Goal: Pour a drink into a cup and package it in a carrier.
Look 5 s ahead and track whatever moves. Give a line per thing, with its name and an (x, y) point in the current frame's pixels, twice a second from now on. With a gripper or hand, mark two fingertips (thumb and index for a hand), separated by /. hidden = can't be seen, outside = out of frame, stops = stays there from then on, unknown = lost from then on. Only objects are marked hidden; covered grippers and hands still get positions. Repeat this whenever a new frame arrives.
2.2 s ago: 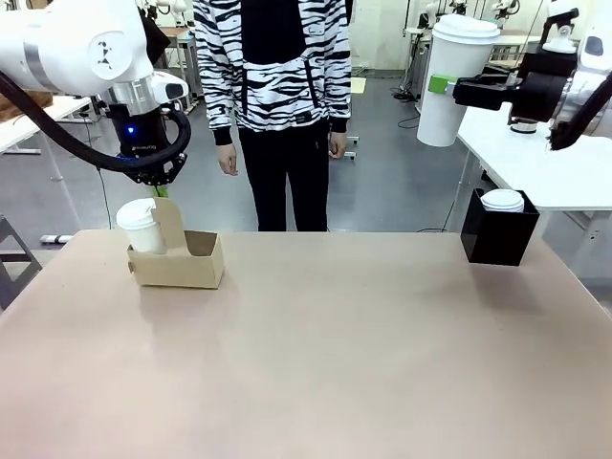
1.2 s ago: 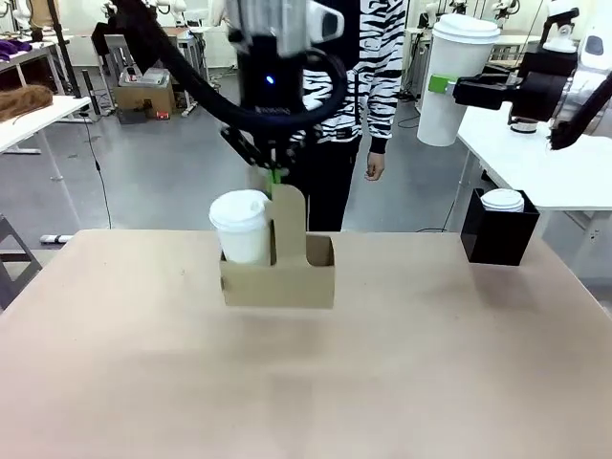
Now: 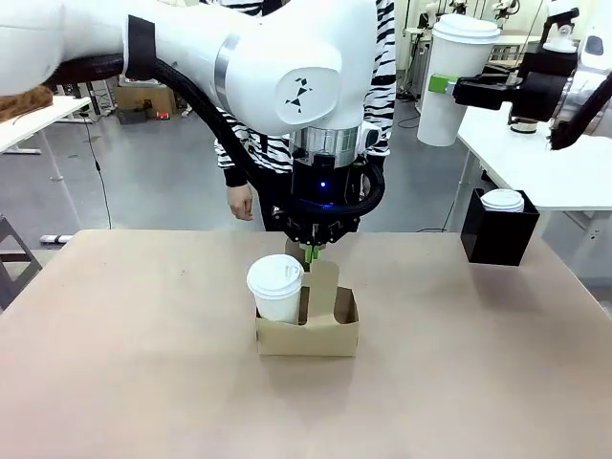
white lidded paper cup: (455, 80) (455, 80) (424, 106) (371, 149) (356, 168) (350, 187) (344, 234) (341, 263) (337, 282) (338, 296) (338, 295)
hand on the left: (249, 213)/(251, 219) (250, 224)/(251, 229) (253, 224)/(255, 230) (256, 223)/(258, 229) (273, 218)/(274, 225) (278, 215)/(279, 222) (278, 215)/(279, 222) (280, 217)/(281, 224) (280, 215)/(281, 222) stops
hand on the right: (363, 192)/(363, 198) (364, 199)/(364, 206) (372, 205)/(369, 212) (372, 208)/(368, 215) (382, 212)/(379, 219) (384, 208)/(382, 216) (384, 206)/(384, 214) (384, 209)/(385, 216) (384, 207)/(384, 214) (384, 207)/(386, 213) (392, 209)/(392, 216)
robot's left gripper: (314, 260)/(313, 260) (337, 253)/(294, 251) (325, 215)/(266, 210) (180, 161)/(133, 148) (149, 175)/(109, 161) (141, 195)/(108, 179) (110, 234)/(105, 212) stops
robot's right gripper: (441, 72)/(430, 81) (441, 72)/(430, 81) (418, 91)/(412, 100) (348, 143)/(352, 159) (335, 159)/(341, 178) (327, 178)/(340, 199) (319, 225)/(337, 250) (315, 253)/(336, 277) (312, 274)/(331, 299) (316, 280)/(338, 311) (329, 279)/(351, 311)

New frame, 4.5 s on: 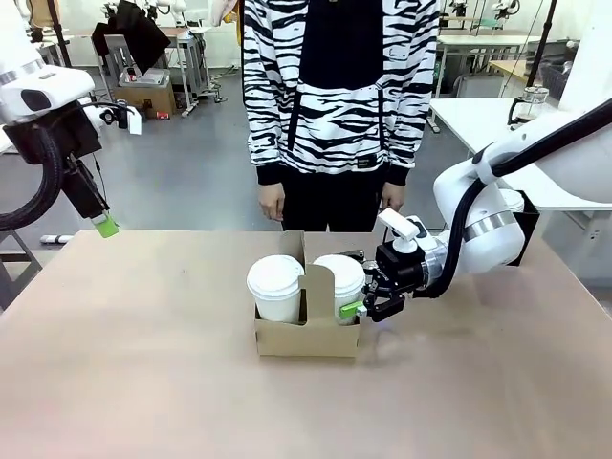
brown cardboard cup carrier: (307, 309) (307, 309) (307, 309) (307, 309) (307, 309) (307, 309) (307, 309) (321, 281) (372, 210) (435, 162) (476, 151)
white lidded paper cup: (277, 296) (277, 296) (277, 296) (277, 296) (277, 296) (277, 296) (277, 296) (296, 268) (359, 199) (435, 154) (483, 142)
white lidded paper cup: (338, 296) (338, 295) (339, 295) (339, 295) (339, 295) (339, 295) (339, 295) (353, 266) (373, 223) hidden hidden
hand on the left: (280, 213)/(281, 220) (285, 213)/(285, 220) (289, 213)/(289, 220) (294, 213)/(294, 220) (300, 216)/(301, 224) (305, 225)/(305, 234) (311, 245)/(305, 256) (333, 225)/(324, 236) (392, 155)/(383, 161) (458, 114)/(451, 120) (501, 105)/(496, 112)
hand on the right: (384, 207)/(386, 213) (392, 209)/(392, 216) (399, 212)/(397, 218) (406, 215)/(403, 221) (397, 223)/(397, 229) (390, 224)/(392, 230) (388, 216)/(387, 221) (385, 200)/(382, 206) (379, 175)/(377, 181) (375, 163)/(372, 167) outside
robot's right gripper: (316, 280)/(338, 311) (329, 279)/(351, 311) (386, 257)/(401, 287) (481, 242)/(473, 258) (494, 237)/(481, 250) stops

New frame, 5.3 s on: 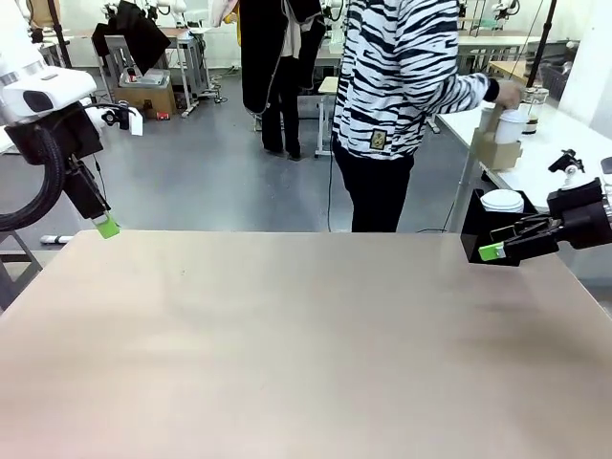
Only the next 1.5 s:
brown cardboard cup carrier: (496, 142) (513, 135) (530, 128) (547, 121)
white lidded paper cup: (489, 131) (506, 126) (522, 121) (539, 116)
hand on the left: (521, 99)/(515, 107) (537, 94)/(531, 102) (553, 89)/(547, 97) (569, 84)/(563, 92)

